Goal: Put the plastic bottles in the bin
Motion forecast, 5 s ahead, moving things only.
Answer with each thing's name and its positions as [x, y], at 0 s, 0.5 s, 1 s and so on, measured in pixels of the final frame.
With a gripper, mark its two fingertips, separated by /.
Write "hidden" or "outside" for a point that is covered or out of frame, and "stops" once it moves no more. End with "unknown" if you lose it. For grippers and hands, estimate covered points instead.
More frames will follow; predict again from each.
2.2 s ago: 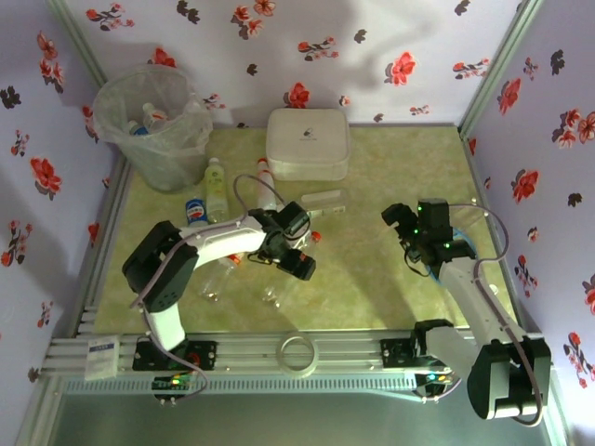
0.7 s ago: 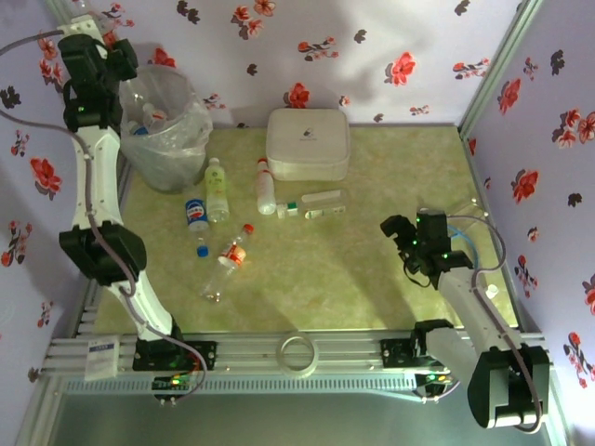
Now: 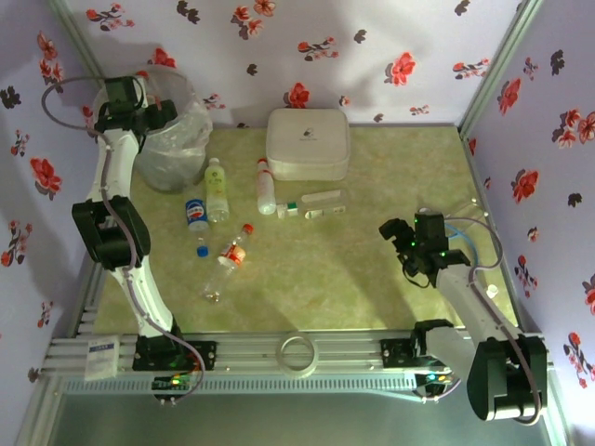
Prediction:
clear bottle with red label: [146, 104] [147, 105] [147, 105] [147, 105] [147, 105] [147, 105] [147, 105] [147, 105] hidden [122, 111] [128, 110]
clear bottle with orange and cream label: [228, 263] [228, 263] [228, 263] [228, 263] [231, 258] [236, 253] [176, 120] [144, 53] [152, 72] [164, 100] [166, 102]
robot's left gripper: [137, 118]/[168, 111] [126, 91]/[163, 86] [208, 145]/[246, 156] [228, 241]/[260, 253] [224, 261]/[255, 271] [231, 249]/[250, 256] [192, 124]/[216, 129] [134, 53]/[156, 49] [141, 79]/[160, 75] [157, 113]/[174, 111] [152, 113]/[184, 110]
robot's right gripper: [386, 231]/[402, 256] [386, 229]/[402, 254] [384, 226]/[401, 250] [375, 223]/[391, 248] [373, 216]/[389, 241] [374, 217]/[390, 241] [371, 220]/[388, 244] [374, 226]/[391, 250] [376, 238]/[394, 262] stops

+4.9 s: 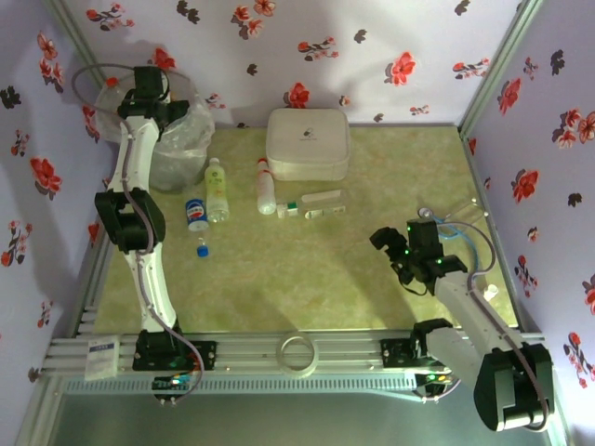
square clear bottle with green neck band: [314, 205] [314, 205] [314, 205] [314, 205] [314, 205] [313, 206] [311, 206] [299, 161] [199, 88] [158, 71] [167, 92]
bottle with yellow-green label: [217, 190] [225, 190] [233, 189] stops
Pepsi bottle with blue cap: [197, 220] [199, 220] [205, 218] [210, 217] [213, 216] hidden hidden [213, 216] stops
robot's left gripper: [156, 117]/[183, 114] [127, 74]/[167, 73] [173, 96]/[216, 102] [271, 163]/[299, 181] [310, 179]/[327, 202] [312, 194]/[327, 216] [314, 198]/[323, 212] [305, 159]/[317, 172] [194, 84]/[212, 85] [128, 56]/[144, 51] [153, 92]/[167, 90]
robot's right gripper: [375, 240]/[393, 264] [374, 236]/[392, 260] [372, 231]/[390, 254] [371, 229]/[389, 252] [377, 231]/[395, 255] [378, 234]/[396, 258] stops

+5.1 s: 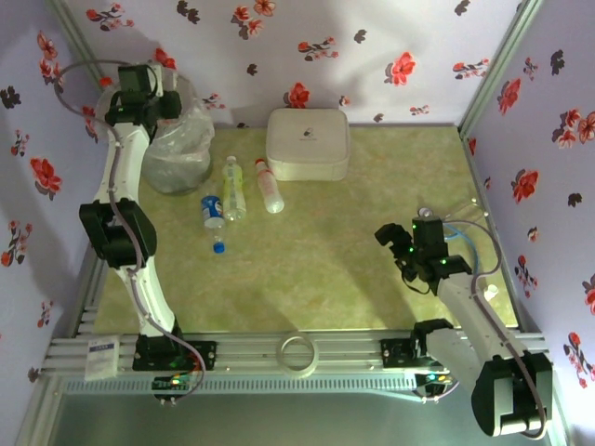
white bottle with red cap: [269, 186] [269, 186] [269, 186] [269, 186] [269, 186] [269, 186] [266, 178] [240, 150] [187, 107] [162, 93] [154, 100]
robot's left gripper: [158, 103]/[172, 101] [156, 108]/[181, 104] [146, 88]/[183, 86] [207, 102]/[243, 107] [252, 167]/[279, 164] [257, 187]/[274, 182] [259, 187]/[273, 183] [246, 130]/[262, 130] [164, 77]/[181, 78] [144, 102]/[160, 103] [146, 109]/[162, 111]

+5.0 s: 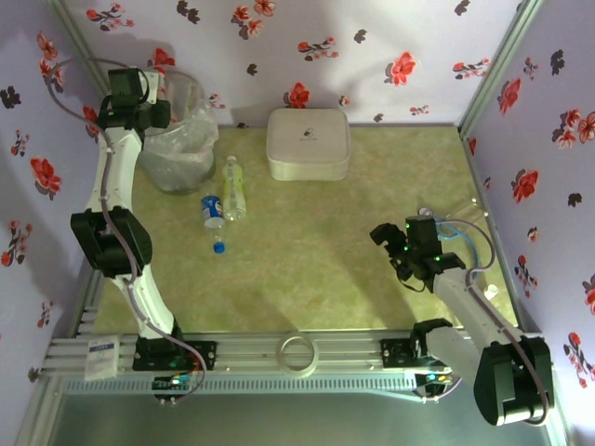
bottle with yellow-green label: [233, 189] [233, 189] [233, 189] [233, 189] [233, 189] [233, 189] [233, 189] [233, 189] [238, 187] [254, 196] [273, 200]
robot's left gripper: [145, 109]/[162, 110] [145, 115]/[169, 117] [124, 92]/[162, 94] [145, 123]/[156, 123] [146, 125]/[157, 124] [124, 101]/[151, 100] [185, 130]/[214, 134] [223, 185]/[252, 188] [230, 195]/[253, 195] [246, 197]/[261, 198] [258, 209]/[275, 211]
robot's right gripper: [376, 236]/[393, 260] [374, 237]/[391, 261] [371, 236]/[388, 259] [371, 237]/[388, 260] [371, 238]/[388, 261] [368, 238]/[385, 262] [368, 236]/[385, 260] [365, 232]/[383, 255] [368, 233]/[386, 257] [370, 233]/[389, 256] [364, 230]/[383, 252]

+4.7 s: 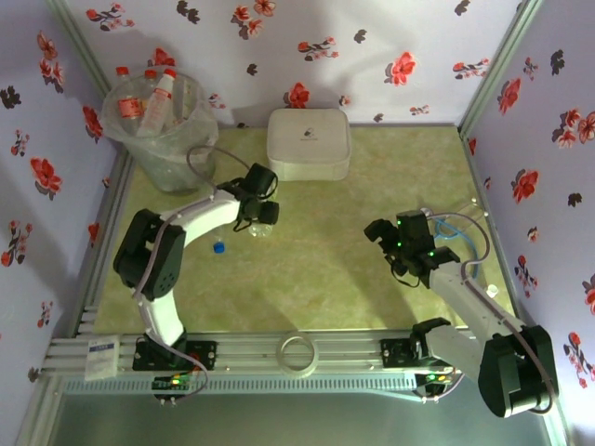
bottle with yellow-green label: [263, 202] [282, 199] [306, 192] [313, 182] [318, 188] [316, 197] [309, 201] [297, 191] [238, 146] [118, 78] [111, 91]
robot's left gripper: [254, 211]/[270, 214] [271, 211]/[286, 214] [293, 205]/[304, 209] [303, 197]/[312, 202] [298, 191]/[314, 199] [289, 157]/[302, 162] [302, 175]/[311, 178] [303, 175]/[308, 176] [240, 100]/[251, 102] [89, 53]/[114, 45] [80, 66]/[102, 56]
robot's right gripper: [371, 232]/[389, 255] [349, 205]/[365, 223] [314, 175]/[332, 186] [305, 177]/[320, 186] [308, 180]/[318, 184] [303, 199]/[314, 195] [297, 204]/[307, 199] [290, 204]/[305, 196] [330, 177]/[358, 171] [333, 206]/[360, 205] [332, 208]/[360, 207]

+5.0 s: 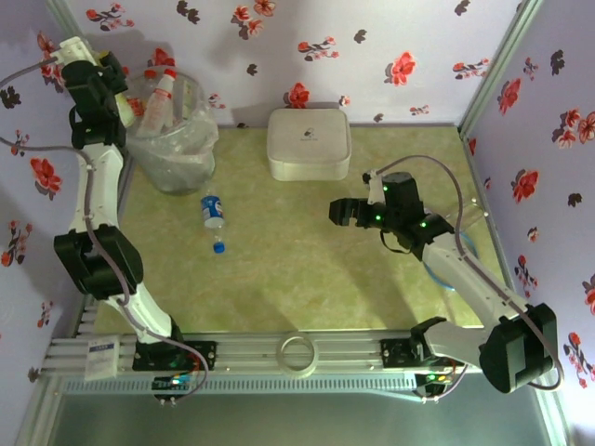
clear bottle with red label: [131, 104] hidden hidden hidden [121, 118] hidden hidden hidden hidden [127, 159] [127, 159]
clear bottle with orange and cream label: [152, 101] hidden hidden [112, 116] hidden [107, 119] hidden hidden hidden [124, 119] [124, 119]
square clear bottle with green neck band: [181, 101] [173, 101] [160, 102] [148, 104] [146, 104] [147, 91] [139, 93] [132, 96] stops
bottle with yellow-green label: [111, 91] [121, 106] [129, 113] [132, 111] [131, 112] [136, 121] [139, 143] [140, 159] stops
bin with clear plastic liner: [163, 130] [156, 134] [148, 137] [141, 139] stops
robot's left gripper: [79, 66]/[101, 56] [105, 86]/[126, 80] [119, 102]/[141, 99] [115, 97]/[146, 93] [88, 44]/[119, 39] [134, 84]/[146, 83] [133, 124]/[144, 123] [113, 94]/[143, 87] [168, 117]/[198, 119] [200, 203]/[236, 207] [199, 234]/[231, 230]
robot's right gripper: [332, 208]/[360, 207] [332, 215]/[359, 215] [330, 215]/[357, 216] [328, 213]/[355, 214] [327, 214]/[354, 215] [324, 217]/[351, 217] [322, 220]/[349, 219] [320, 221]/[347, 221] [321, 219]/[349, 219] [324, 212]/[352, 215] [329, 212]/[357, 216]

